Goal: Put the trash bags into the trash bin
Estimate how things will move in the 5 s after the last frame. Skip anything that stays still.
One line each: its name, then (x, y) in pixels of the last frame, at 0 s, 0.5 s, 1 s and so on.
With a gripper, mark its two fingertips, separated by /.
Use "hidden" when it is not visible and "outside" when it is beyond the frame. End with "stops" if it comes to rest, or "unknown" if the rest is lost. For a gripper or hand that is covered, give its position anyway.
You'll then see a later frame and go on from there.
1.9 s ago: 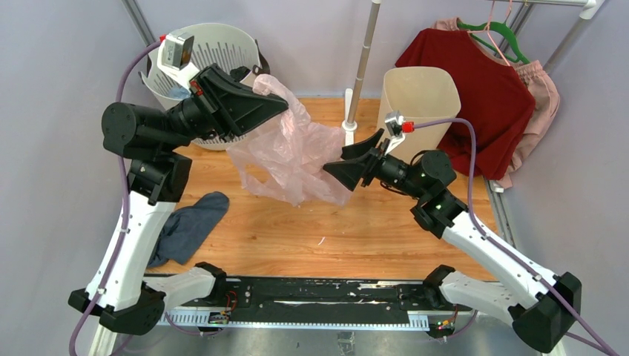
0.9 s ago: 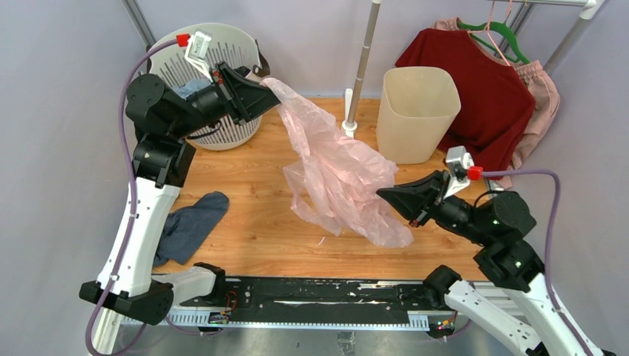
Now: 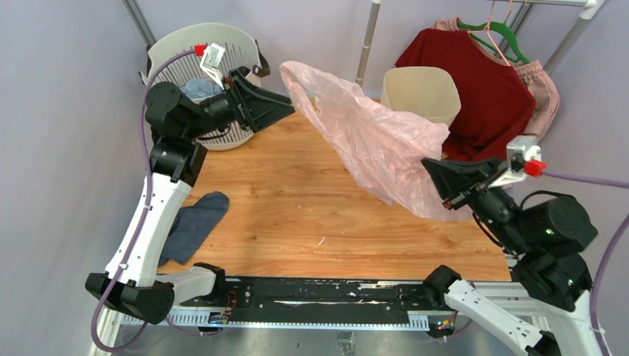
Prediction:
pink plastic trash bag: (378, 143) (357, 119) (339, 106) (332, 110) (332, 110) (335, 112) (342, 109) (361, 116) (353, 131) (333, 143) (310, 155)
robot's left gripper: (289, 100)/(293, 106) (288, 123)/(293, 132) (299, 137)/(310, 143) (304, 126)/(313, 130) (306, 133)/(313, 136) (312, 132)/(316, 133) (310, 125)/(310, 125) (286, 122)/(287, 122) (281, 118)/(281, 118) (268, 94)/(268, 95) (271, 88)/(271, 89)
robot's right gripper: (423, 155)/(423, 155) (387, 122)/(387, 122) (363, 110)/(363, 110) (359, 114)/(359, 114) (360, 114)/(360, 114) (358, 116)/(358, 116) (372, 123)/(372, 123) (411, 132)/(411, 132) (412, 139)/(412, 139) (385, 145)/(406, 141) (367, 202)/(379, 181)

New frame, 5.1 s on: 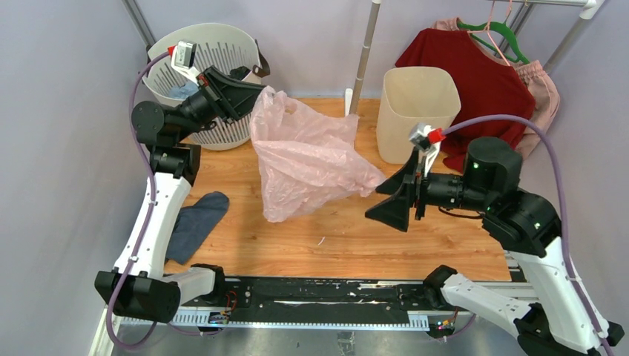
pink plastic trash bag: (307, 157) (296, 176) (286, 195) (281, 196) (276, 189) (274, 190) (264, 195) (280, 171) (307, 143) (322, 162) (327, 201)
robot's left gripper: (271, 88)/(271, 89) (271, 84)/(271, 85) (272, 103)/(275, 105) (259, 137)/(268, 138) (261, 151)/(271, 151) (261, 158)/(271, 158) (263, 160)/(272, 160) (262, 153)/(272, 154) (265, 127)/(275, 129) (276, 116)/(285, 120) (294, 128)/(297, 140)
robot's right gripper: (364, 210)/(374, 189) (367, 194)/(389, 181) (332, 190)/(350, 179) (303, 162)/(324, 157) (310, 142)/(332, 134) (296, 184)/(314, 181) (292, 199)/(297, 199) (299, 173)/(299, 173) (325, 160)/(325, 160) (341, 191)/(341, 191) (356, 222)/(356, 222)

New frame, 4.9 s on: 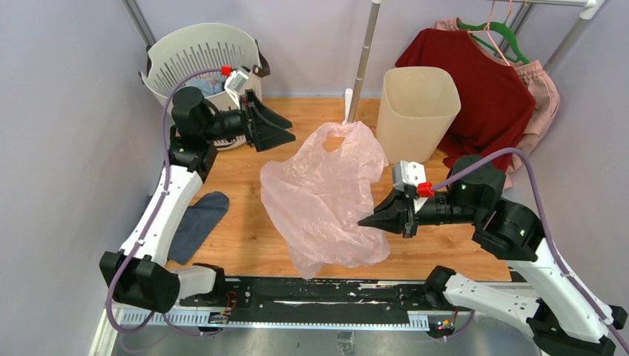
pink plastic trash bag: (326, 200) (334, 207) (340, 213) (343, 216) (347, 221) (355, 234) (360, 242) (359, 218) (337, 181) (297, 139) (269, 127)
robot's left gripper: (291, 125)/(295, 136) (303, 149)/(302, 163) (307, 154)/(307, 166) (313, 166)/(309, 183) (320, 170)/(314, 188) (328, 190)/(317, 212) (334, 216)/(328, 225) (350, 172)/(350, 172) (325, 133)/(325, 133) (284, 85)/(284, 85) (252, 77)/(252, 77)
robot's right gripper: (356, 220)/(356, 220) (362, 227)/(362, 227) (372, 232)/(372, 232) (370, 231)/(370, 231) (375, 238)/(375, 238) (390, 254)/(390, 254) (388, 251)/(388, 251) (388, 246)/(388, 246) (370, 219)/(380, 189) (388, 164)/(418, 146) (387, 131)/(419, 125)

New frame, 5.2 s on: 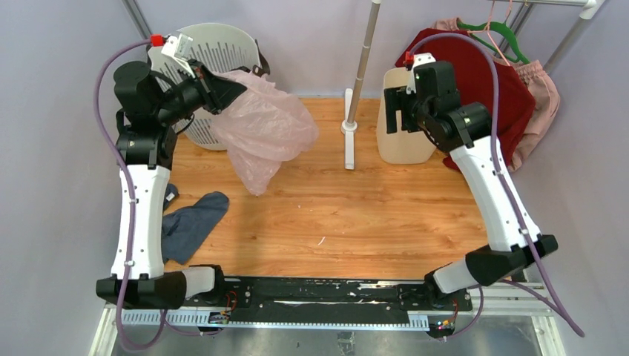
pink plastic trash bag: (261, 128) (256, 137) (251, 147) (246, 154) (238, 154) (230, 155) (225, 148) (236, 121) (254, 101) (237, 121) (242, 118)
beige trash bin: (418, 113) (414, 123) (410, 132) (395, 142) (367, 147) (339, 152) (320, 156) stops
robot's left gripper: (245, 85)/(245, 85) (236, 99)/(237, 99) (238, 104)/(238, 104) (239, 105)/(239, 105) (237, 108)/(238, 108) (230, 109)/(230, 109) (224, 89)/(224, 89) (223, 57)/(224, 57) (203, 35)/(203, 36) (200, 38)/(200, 39) (209, 46)/(209, 46)
robot's right gripper: (390, 121)/(421, 116) (389, 121)/(413, 118) (398, 120)/(398, 120) (366, 171)/(367, 171) (338, 200)/(338, 200) (308, 196)/(308, 196) (311, 184)/(313, 177) (309, 181)/(320, 152) (311, 169)/(325, 140) (280, 184)/(282, 165) (283, 150)/(292, 125)

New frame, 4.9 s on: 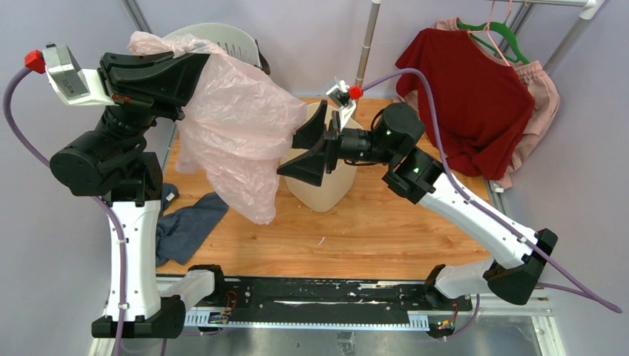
pink plastic trash bag: (236, 123) (260, 104) (274, 99) (280, 105) (279, 105) (279, 105) (287, 109) (292, 114) (294, 117) (295, 118) (300, 117)
robot's left gripper: (205, 44)/(206, 45) (217, 44)/(217, 45) (264, 77)/(264, 77) (270, 70)/(270, 71) (273, 69)/(273, 69) (275, 71)/(275, 71) (296, 101)/(296, 102) (303, 123)/(304, 124) (302, 132)/(302, 132) (302, 134)/(302, 134) (303, 126)/(304, 127)
robot's right gripper: (277, 167)/(281, 142) (313, 115)/(325, 104) (325, 115)/(337, 108) (311, 152)/(319, 142) (282, 166)/(294, 155) (296, 137)/(313, 129) (334, 126)/(353, 121) (336, 103)/(355, 99) (336, 96)/(351, 93) (328, 81)/(328, 81) (328, 134)/(328, 134)

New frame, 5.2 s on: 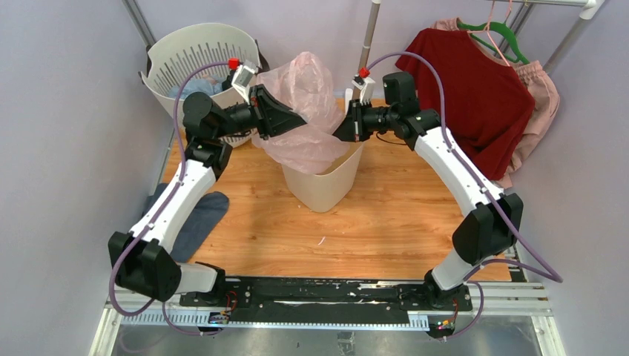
pink plastic trash bag: (303, 116) (311, 118) (315, 121) (315, 124) stops
robot's left gripper: (307, 118)/(308, 119) (314, 119)/(314, 120) (329, 133)/(329, 134) (329, 140)/(330, 142) (324, 139)/(325, 140) (324, 140)/(325, 142) (320, 137)/(322, 139) (314, 136)/(315, 138) (315, 138)/(317, 142) (325, 146)/(326, 149) (334, 149)/(335, 153)
robot's right gripper: (332, 137)/(332, 137) (352, 124)/(357, 123) (334, 105)/(349, 103) (314, 108)/(331, 105) (312, 123)/(332, 118) (308, 119)/(324, 115) (327, 117)/(327, 117) (326, 124)/(349, 120) (330, 91)/(345, 97) (318, 115)/(340, 116) (318, 134)/(343, 126)

